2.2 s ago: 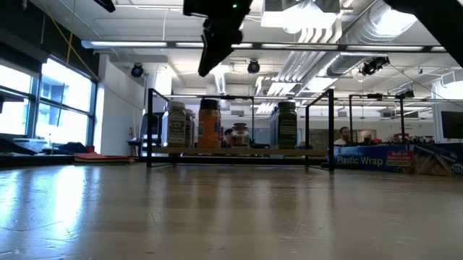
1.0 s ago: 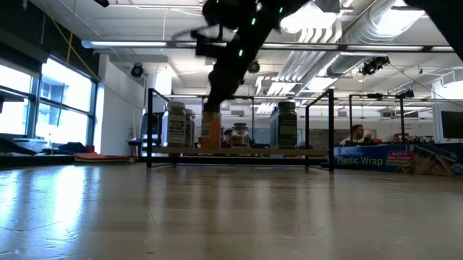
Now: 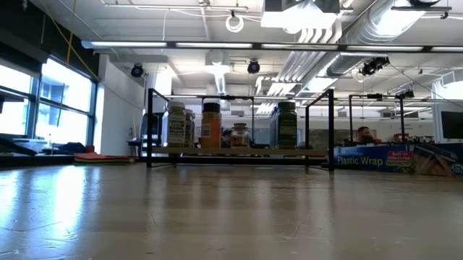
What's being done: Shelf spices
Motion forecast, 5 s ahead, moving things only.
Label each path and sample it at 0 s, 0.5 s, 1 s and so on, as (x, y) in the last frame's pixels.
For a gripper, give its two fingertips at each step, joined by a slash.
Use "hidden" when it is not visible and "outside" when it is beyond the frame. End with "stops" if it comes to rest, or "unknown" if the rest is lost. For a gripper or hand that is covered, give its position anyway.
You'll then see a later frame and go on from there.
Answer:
red spice bottle with blue label: hidden hidden hidden hidden (239, 131) (211, 148) (209, 160) (208, 160) (201, 156) (200, 129) (154, 121)
robot's left gripper: outside outside outside outside outside outside (115, 16)/(104, 6) (246, 104)/(241, 101) (221, 168)/(214, 176) (226, 135)/(223, 133) (176, 112)/(175, 102)
robot's right gripper: outside outside outside outside (252, 109)/(257, 114) (209, 117)/(224, 121) (263, 3)/(265, 16) outside outside outside outside

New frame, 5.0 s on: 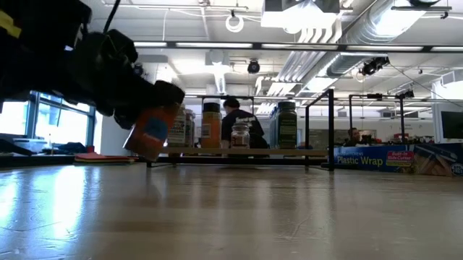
red spice bottle with blue label: (154, 121) (147, 138) (143, 138) (146, 143) (155, 155) (155, 160) (172, 139) (204, 105) (200, 114) (186, 133) (184, 137)
robot's left gripper: (176, 112)/(175, 102) (175, 119)/(170, 107) (161, 113)/(154, 106) (171, 90)/(167, 86) (185, 76)/(184, 76) (152, 108)/(126, 118) (167, 161)/(132, 175) (219, 108)/(205, 109) (209, 117)/(206, 109) (207, 114)/(195, 102) (152, 91)/(144, 83)
robot's right gripper: outside outside outside outside outside outside outside outside outside (232, 33)/(242, 34) (185, 80)/(195, 82)

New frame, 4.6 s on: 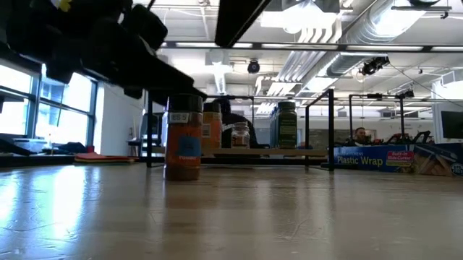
red spice bottle with blue label: (184, 137) (184, 137) (185, 137) (190, 118) (199, 120) (208, 123) stops
robot's left gripper: (206, 100)/(193, 87) (133, 94)/(125, 83) (106, 99)/(98, 88) (104, 97)/(97, 86) (107, 93)/(100, 81) (107, 93)/(100, 81) (107, 93)/(100, 80) (107, 93)/(100, 80) (105, 91)/(96, 78) (105, 88)/(97, 74) (108, 84)/(101, 63)
robot's right gripper: (225, 44)/(230, 45) (179, 89)/(192, 92) (171, 110)/(181, 113) (184, 98)/(194, 99) (198, 111)/(208, 110) (200, 104)/(210, 103) (197, 105)/(210, 105) (197, 100)/(209, 97) (193, 90)/(200, 91) (203, 112)/(209, 110) (222, 63)/(224, 67)

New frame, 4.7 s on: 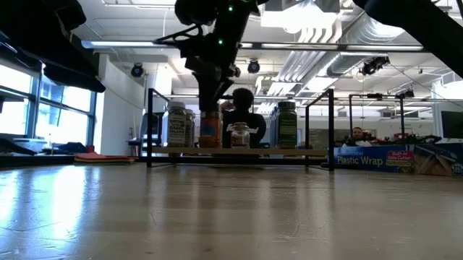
robot's left gripper: (105, 88)/(97, 74) (115, 70)/(106, 44) (126, 58)/(128, 37) (118, 43)/(112, 20) (116, 72)/(107, 52) (118, 59)/(101, 38) (121, 69)/(110, 52) (115, 62)/(92, 43) stops
robot's right gripper: (201, 109)/(207, 107) (267, 28)/(266, 36) (382, 54)/(385, 69) (367, 45)/(359, 60) (378, 39)/(368, 50) (369, 63)/(363, 73) (371, 71)/(364, 80) stops

